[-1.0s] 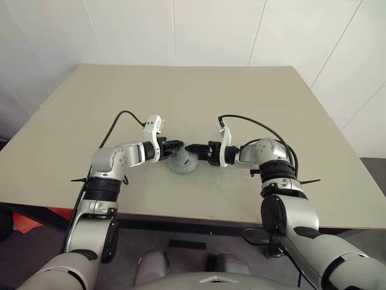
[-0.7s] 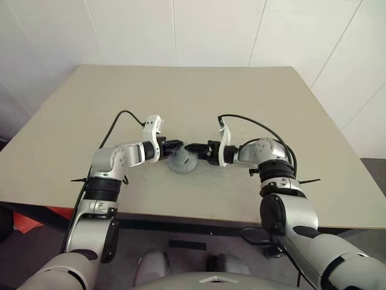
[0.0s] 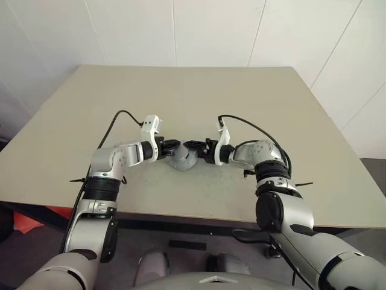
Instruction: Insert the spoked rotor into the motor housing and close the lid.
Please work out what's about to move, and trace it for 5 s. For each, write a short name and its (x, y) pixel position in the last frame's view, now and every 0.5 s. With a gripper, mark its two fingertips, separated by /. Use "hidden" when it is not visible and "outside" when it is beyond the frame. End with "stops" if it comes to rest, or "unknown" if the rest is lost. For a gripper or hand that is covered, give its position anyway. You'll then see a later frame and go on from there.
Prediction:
gray round motor housing with lid: (182, 156) (179, 152) (180, 149) (182, 149) (184, 138) (180, 117) (175, 109) (173, 108) (171, 115) stops
left gripper: (180, 143)/(174, 153) (170, 133)/(166, 144) (160, 124)/(158, 136) (157, 123)/(156, 135) (154, 121)/(152, 133) (151, 116)/(149, 128) (157, 110)/(156, 123) (164, 108)/(166, 124) (168, 105)/(168, 123) stops
right gripper: (183, 144)/(189, 153) (182, 138)/(189, 148) (184, 136)/(190, 146) (186, 137)/(191, 146) (190, 127)/(194, 137) (187, 106)/(191, 118) (182, 97)/(186, 110) (179, 96)/(184, 109) (177, 102)/(182, 115) stops

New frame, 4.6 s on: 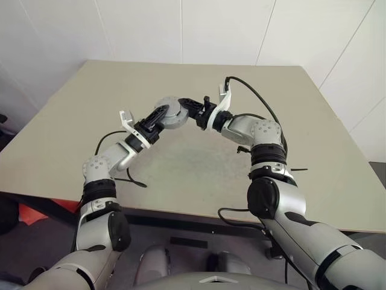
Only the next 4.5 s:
gray round motor housing with lid: (171, 112) (173, 114) (174, 115) (139, 118) (108, 130) (90, 143) (84, 146) (99, 138) (96, 140) (95, 141)
left gripper: (169, 105)/(168, 121) (170, 106)/(169, 122) (171, 107)/(169, 122) (136, 112)/(136, 126) (105, 123)/(107, 136) (81, 133)/(85, 146) (53, 129)/(60, 144) (80, 93)/(79, 115) (137, 111)/(123, 114) (172, 123)/(152, 115)
right gripper: (178, 100)/(182, 113) (177, 99)/(183, 114) (175, 99)/(184, 116) (183, 94)/(191, 107) (185, 96)/(192, 108) (183, 100)/(191, 112) (182, 106)/(190, 114) (184, 118)/(195, 114) (203, 122)/(215, 114) (213, 126)/(226, 114)

